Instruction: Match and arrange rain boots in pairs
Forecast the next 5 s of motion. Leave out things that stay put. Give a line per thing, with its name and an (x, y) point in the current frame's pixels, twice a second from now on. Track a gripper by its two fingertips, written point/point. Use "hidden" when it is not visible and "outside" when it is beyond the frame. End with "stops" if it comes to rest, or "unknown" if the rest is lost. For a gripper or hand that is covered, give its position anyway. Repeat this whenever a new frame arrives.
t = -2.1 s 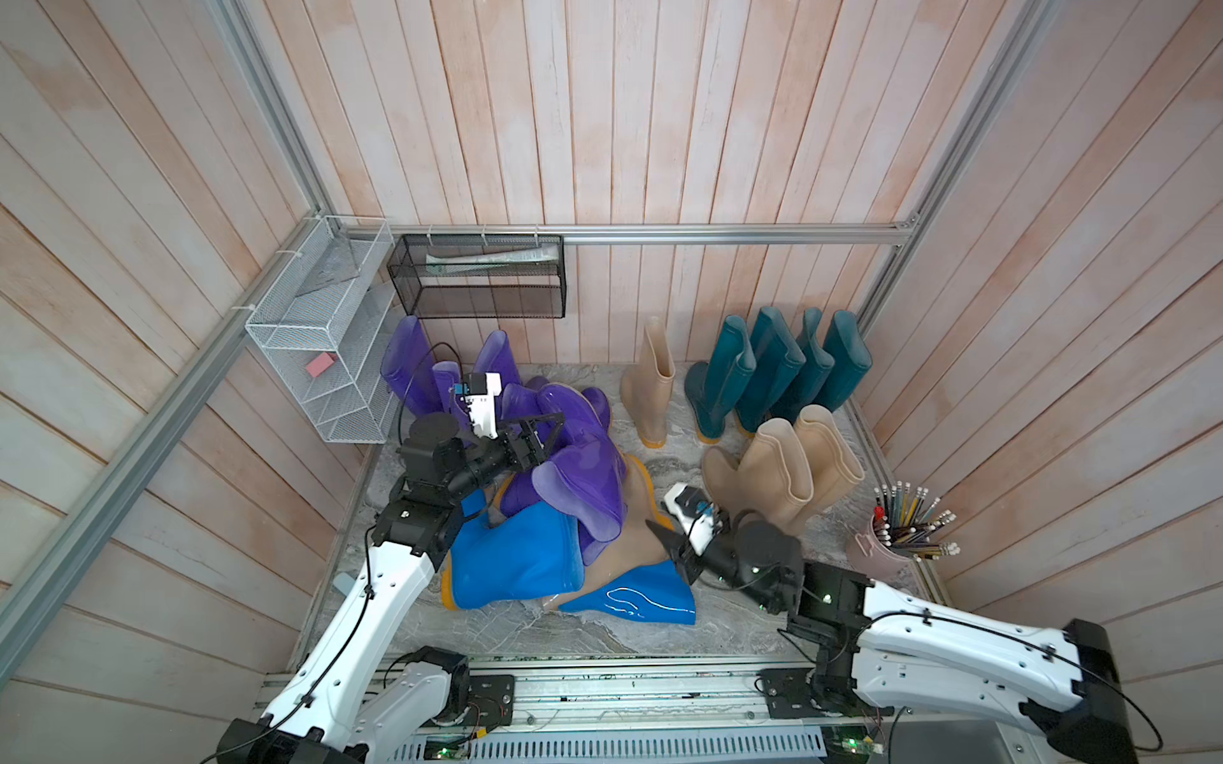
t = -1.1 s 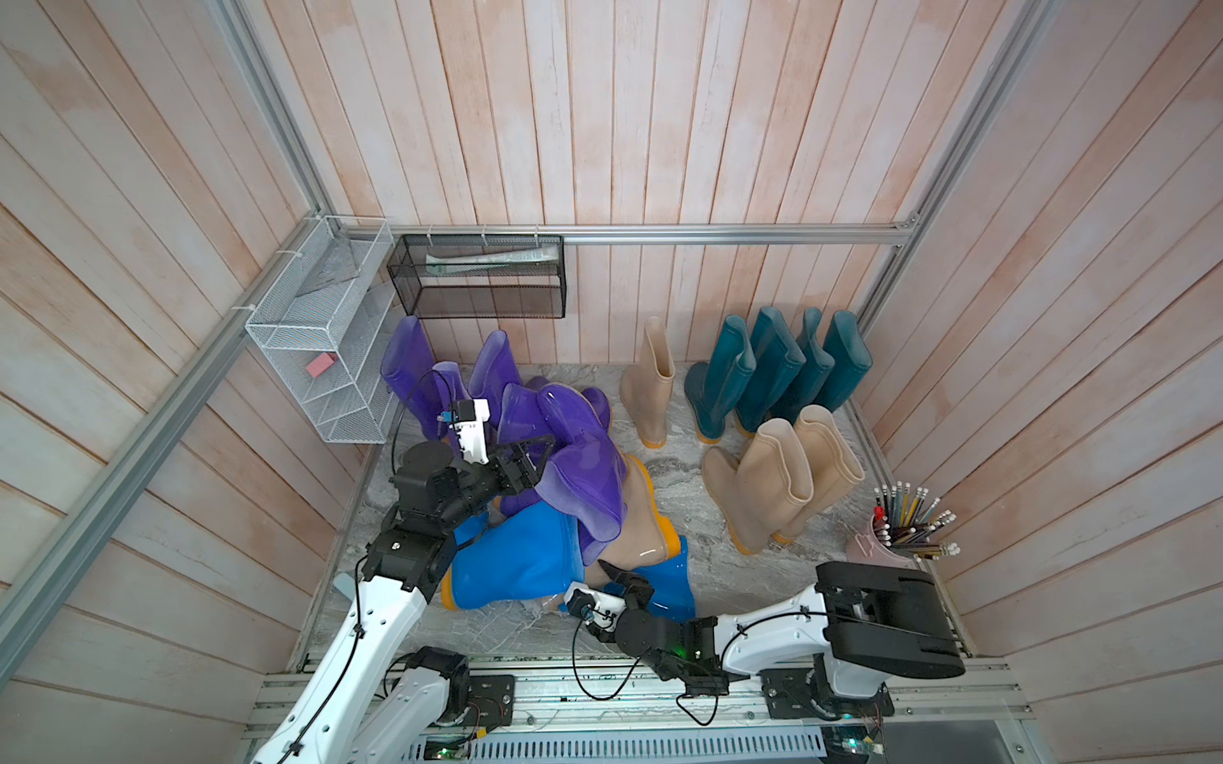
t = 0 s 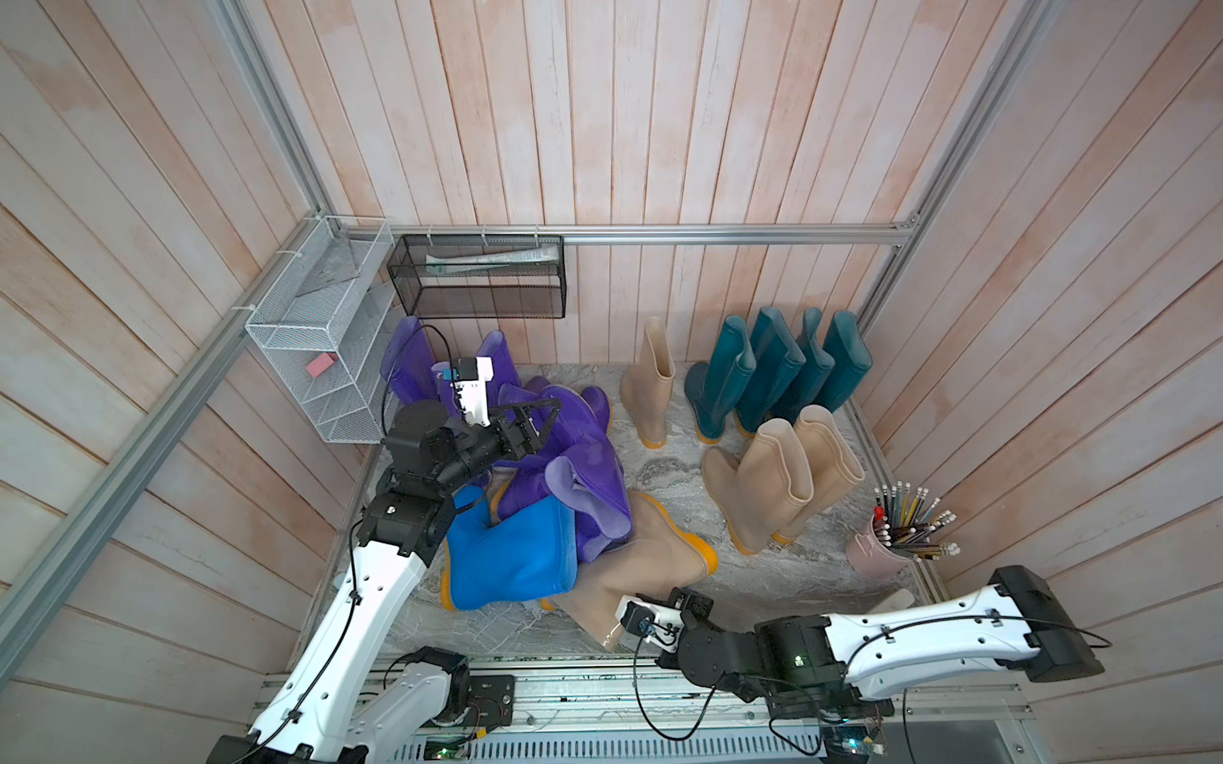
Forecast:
beige rain boot: (636, 567) (645, 570) (673, 553) (701, 465) (688, 306) (646, 357) (652, 393) (639, 358) (636, 355) (636, 359) (618, 344)
robot's left gripper: (531, 405)/(560, 403) (533, 385)/(562, 385) (541, 379)/(568, 378) (548, 368)/(573, 371) (560, 356)/(589, 369) (578, 328)/(604, 349) (592, 370)/(613, 407) (591, 357)/(619, 391) (579, 338)/(613, 369) (616, 357)/(617, 358) (593, 342)/(593, 343)
robot's right gripper: (638, 598)/(638, 596) (684, 561)/(685, 559) (737, 524)/(738, 521) (764, 405)/(766, 404) (734, 281)/(736, 280) (694, 307)/(696, 306) (687, 328)/(689, 327) (671, 327)/(673, 326) (674, 328)/(675, 328) (678, 328)/(679, 327) (687, 349)/(708, 326)

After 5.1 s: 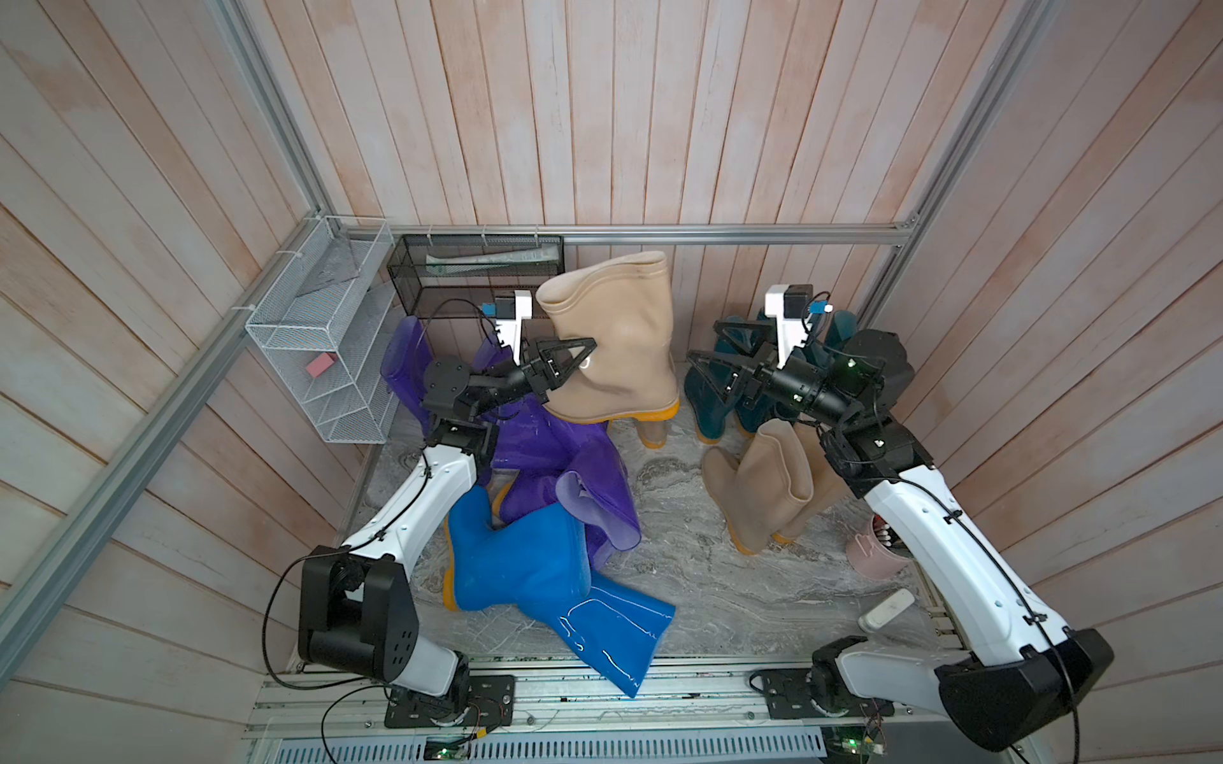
beige rain boot: (615, 342) (624, 358) (643, 358) (690, 339) (746, 290) (764, 280) (758, 285) (737, 295) (711, 307) (691, 331) (681, 345)
robot's left gripper: (594, 341)/(594, 342) (606, 352)/(606, 352) (626, 350)/(627, 351) (603, 328)/(623, 342) (625, 344)/(657, 354) (662, 355)/(709, 364) (663, 365)/(681, 369) (633, 352)/(635, 352) stops
robot's right gripper: (689, 353)/(713, 326) (669, 372)/(682, 337) (658, 349)/(658, 347) (708, 321)/(710, 320) (747, 284)/(749, 284) (768, 272)/(771, 272) (766, 275)/(768, 275) (718, 289)/(721, 289) (712, 293)/(715, 293) (690, 321)/(692, 321) (678, 326)/(680, 326)

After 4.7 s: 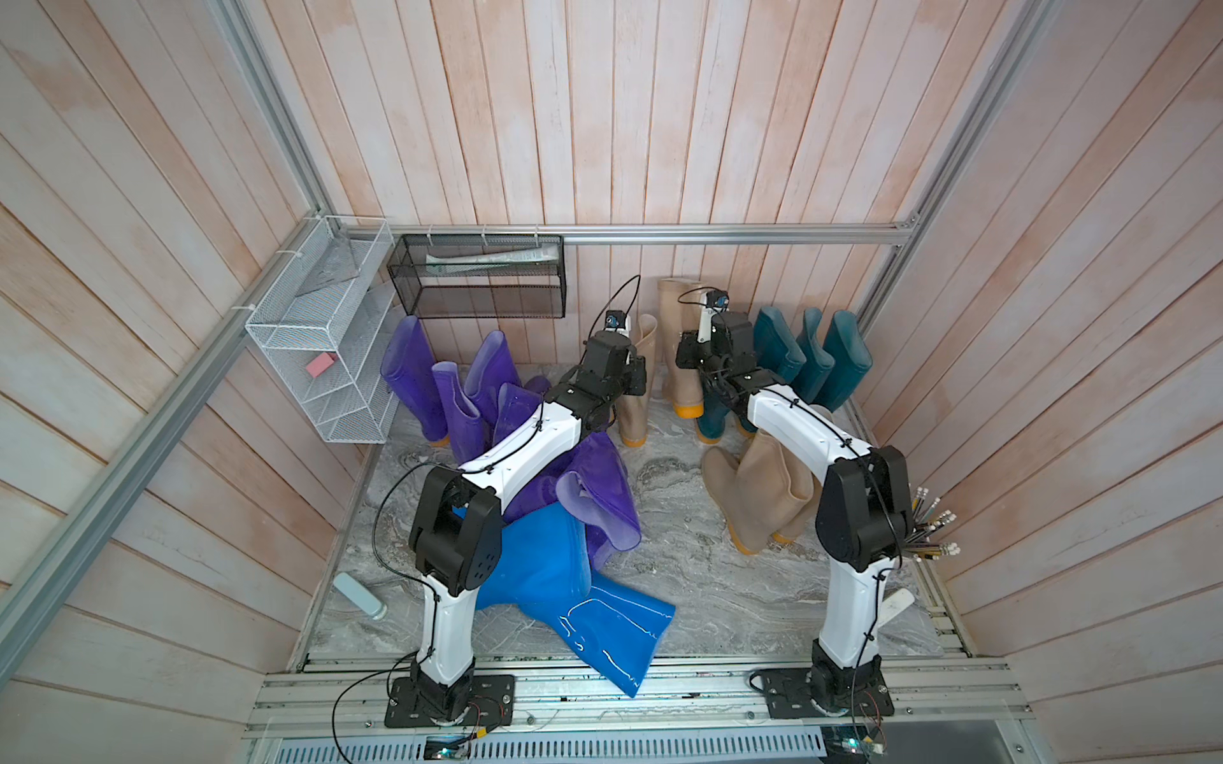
beige rain boot: (684, 346) (679, 344) (675, 361) (672, 384) stops
purple rain boot: (594, 472) (594, 472) (594, 472) (594, 472) (594, 472) (594, 472) (594, 472) (593, 469) (591, 458) (607, 440) (609, 398)
robot's left gripper: (632, 360)/(634, 360) (631, 362)/(632, 362) (631, 363)/(632, 363) (634, 366)/(638, 366) (643, 367)/(644, 367) (647, 365)/(665, 365) (615, 329)/(659, 336) (477, 406)/(523, 397) (466, 424)/(510, 413) stops
robot's right gripper: (683, 333)/(685, 333) (677, 321)/(678, 321) (674, 354)/(679, 354) (671, 352)/(697, 354) (686, 336)/(717, 337) (710, 330)/(745, 330) (691, 354)/(728, 345) (582, 506)/(613, 461) (564, 519)/(592, 471) (607, 449)/(609, 448) (613, 381)/(614, 380)

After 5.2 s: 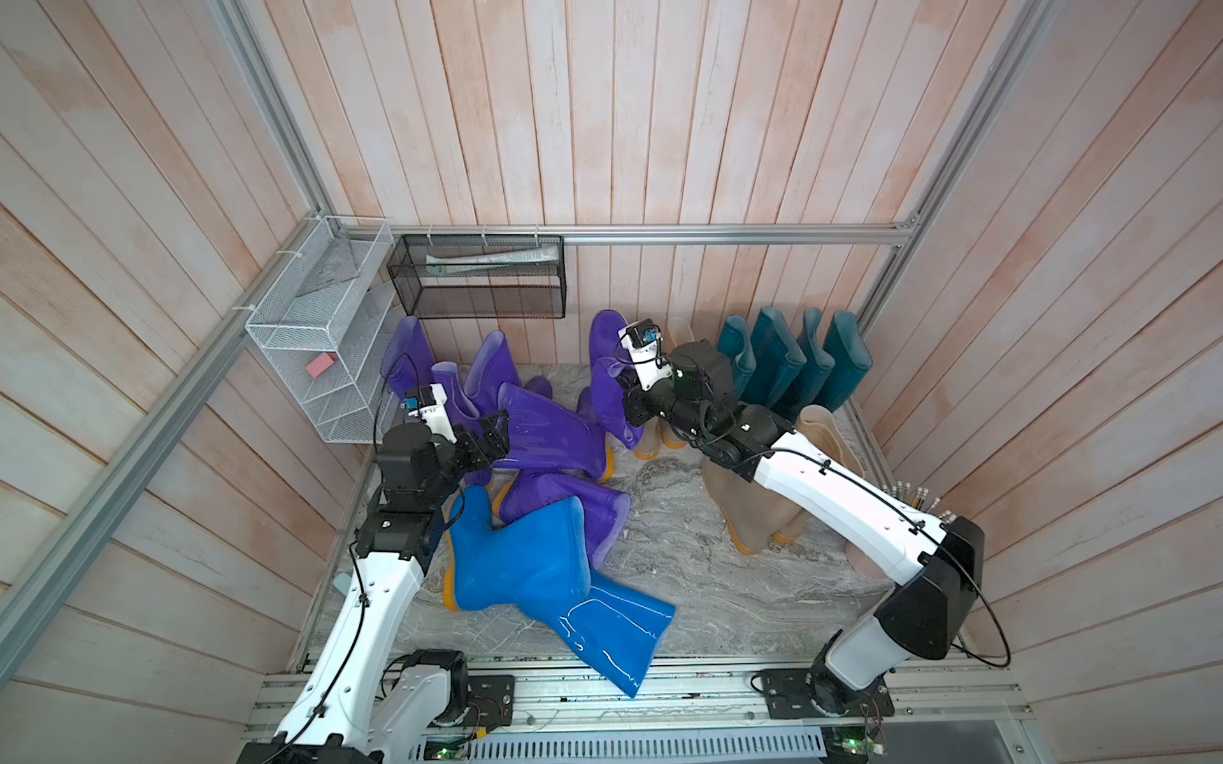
purple rain boot: (615, 382) (650, 416) (706, 450) (710, 481) (711, 503) (708, 504) (708, 503) (711, 499) (712, 490) stops
purple rain boot: (556, 432) (556, 432) (556, 432) (556, 432) (556, 432) (556, 432) (559, 428) (567, 419) (586, 414) (613, 439) (647, 474)
robot's left gripper: (463, 427)/(506, 414) (464, 458)/(504, 438) (466, 439)/(506, 419) (478, 445)/(514, 425) (484, 441)/(523, 425) (497, 465)/(534, 450) (500, 471)/(532, 454) (530, 434)/(532, 433) (583, 417)/(584, 417) (625, 433)/(627, 433) (671, 491)/(672, 491)
robot's right gripper: (614, 373)/(615, 372) (663, 398)/(664, 397) (725, 443)/(726, 442) (719, 487)/(720, 486) (723, 475)/(724, 474) (712, 480)/(713, 479) (714, 479)/(716, 479) (715, 478)/(717, 477) (720, 466)/(721, 465) stops

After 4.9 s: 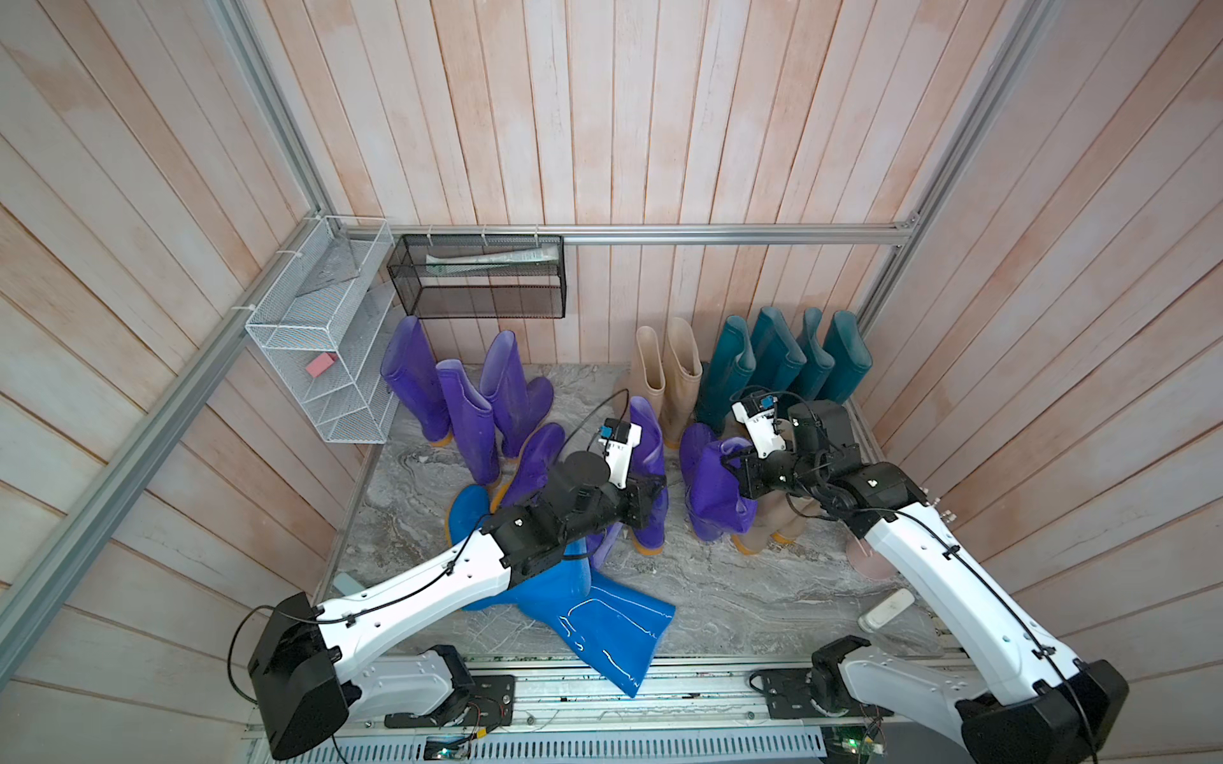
robot's left gripper: (664, 480)/(665, 481) (686, 514)/(687, 515) (671, 511)/(672, 512) (660, 504)/(678, 515) (621, 419)/(671, 439) (644, 426)/(669, 435) (646, 437)/(647, 438) (648, 437)/(649, 438) (651, 437)/(652, 437) (655, 435)/(656, 436) (633, 406)/(677, 428)
robot's right gripper: (722, 461)/(724, 460) (719, 469)/(720, 468) (711, 469)/(715, 467) (711, 454)/(734, 446) (719, 449)/(748, 440) (708, 439)/(720, 436) (702, 438)/(703, 438) (703, 442)/(704, 441) (707, 434)/(709, 434) (712, 427)/(733, 423) (719, 416)/(740, 410)

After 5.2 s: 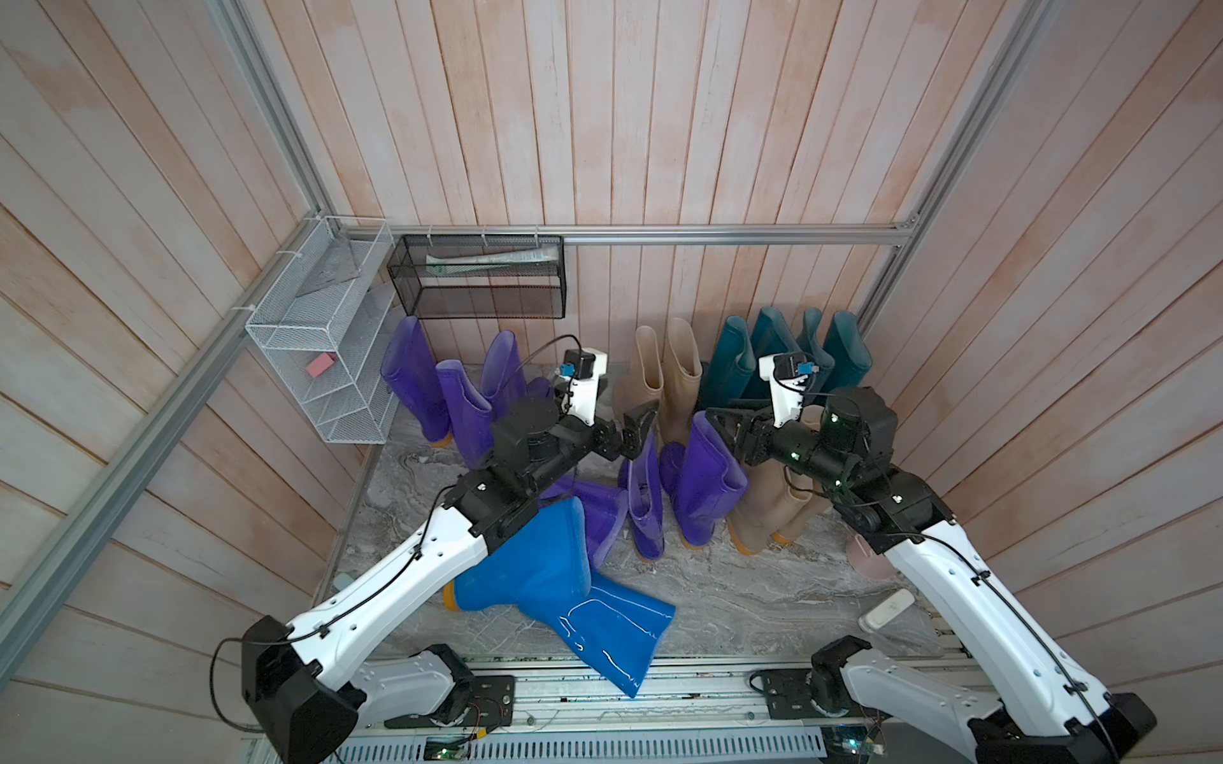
purple rain boot: (470, 420) (470, 420) (470, 420) (471, 416) (472, 405) (468, 392) stops
robot's left gripper: (606, 382)/(655, 402) (448, 364)/(490, 351) (436, 367)/(471, 349) (471, 360)/(472, 360) (466, 348)/(468, 348) (453, 333)/(454, 333) (447, 328)/(448, 328) (437, 322)/(471, 322) (419, 304)/(474, 300) (526, 393)/(560, 396) (592, 455)/(633, 473)
robot's right gripper: (708, 411)/(728, 403) (664, 398)/(685, 388) (652, 403)/(677, 390) (658, 403)/(683, 390) (658, 404)/(683, 391) (658, 408)/(681, 396) (652, 407)/(675, 396) (649, 409)/(672, 397) (650, 407)/(674, 395) (659, 416)/(682, 404) (669, 423)/(697, 410)

